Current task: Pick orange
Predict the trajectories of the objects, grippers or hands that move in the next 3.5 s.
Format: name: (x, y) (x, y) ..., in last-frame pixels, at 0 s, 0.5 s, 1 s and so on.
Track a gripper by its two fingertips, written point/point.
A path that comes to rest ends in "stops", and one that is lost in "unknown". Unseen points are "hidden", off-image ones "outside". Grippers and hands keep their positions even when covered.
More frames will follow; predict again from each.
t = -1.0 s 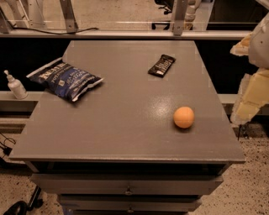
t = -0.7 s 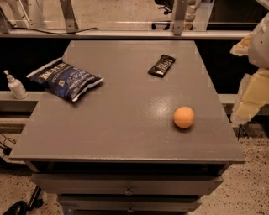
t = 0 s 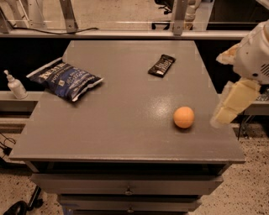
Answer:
orange: (184, 117) (184, 117) (184, 117) (184, 117) (184, 117) (186, 105) (189, 89) (180, 85)
robot gripper: (215, 125)/(217, 59) (195, 135)/(200, 75) (182, 145)/(189, 90) (177, 140)/(183, 100) (172, 135)/(176, 110) (176, 117)/(179, 99) (180, 100)/(182, 83) (170, 94)/(173, 78)

